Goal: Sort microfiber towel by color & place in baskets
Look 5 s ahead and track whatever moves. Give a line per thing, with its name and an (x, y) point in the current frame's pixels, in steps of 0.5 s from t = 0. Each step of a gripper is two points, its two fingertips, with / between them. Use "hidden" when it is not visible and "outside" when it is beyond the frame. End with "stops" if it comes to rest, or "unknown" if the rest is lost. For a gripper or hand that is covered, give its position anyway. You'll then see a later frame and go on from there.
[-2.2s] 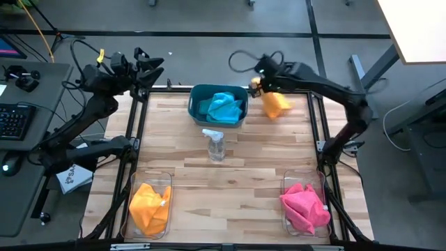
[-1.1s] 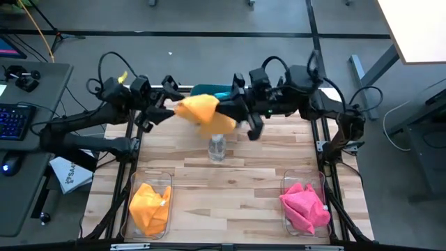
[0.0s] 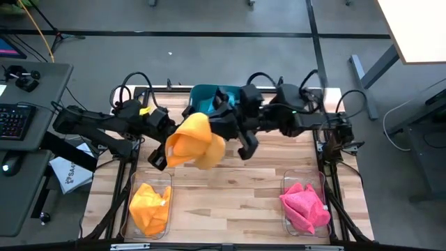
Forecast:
orange microfiber towel: (195, 142) (190, 147) (187, 149) (185, 141) (161, 140) (140, 158) (144, 201) (148, 206) (150, 208) (153, 211) (155, 213)
robot's left gripper: (206, 139)/(195, 156) (213, 125)/(207, 142) (202, 144)/(188, 160) (197, 147)/(197, 147) (164, 130)/(164, 130) (145, 155)/(145, 155) (141, 203)/(141, 203) (135, 196)/(135, 196) (145, 198)/(145, 198) (156, 210)/(156, 210) (150, 208)/(149, 214)
robot's right gripper: (198, 122)/(198, 122) (193, 125)/(193, 125) (189, 122)/(189, 122) (188, 127)/(188, 127) (189, 128)/(186, 113) (196, 127)/(193, 108) (200, 119)/(202, 101) (203, 123)/(206, 107) (203, 118)/(207, 102) stops

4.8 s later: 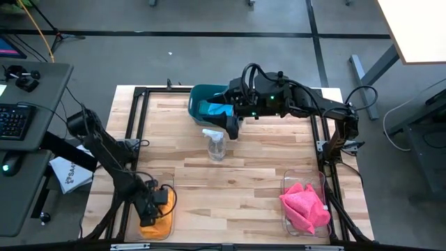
robot's left gripper: (157, 207)/(157, 210) (142, 207)/(141, 215) (164, 185)/(161, 191) (165, 118)/(165, 120) (174, 129)/(174, 129) (173, 134)/(173, 134) stops
robot's right gripper: (204, 118)/(209, 102) (204, 118)/(209, 102) (204, 118)/(208, 102) (212, 112)/(217, 101) (236, 124)/(236, 123) (266, 130)/(266, 130) (269, 138)/(269, 138) (275, 138)/(275, 138) (274, 140)/(274, 140) (273, 142)/(273, 142) (277, 140)/(277, 140)

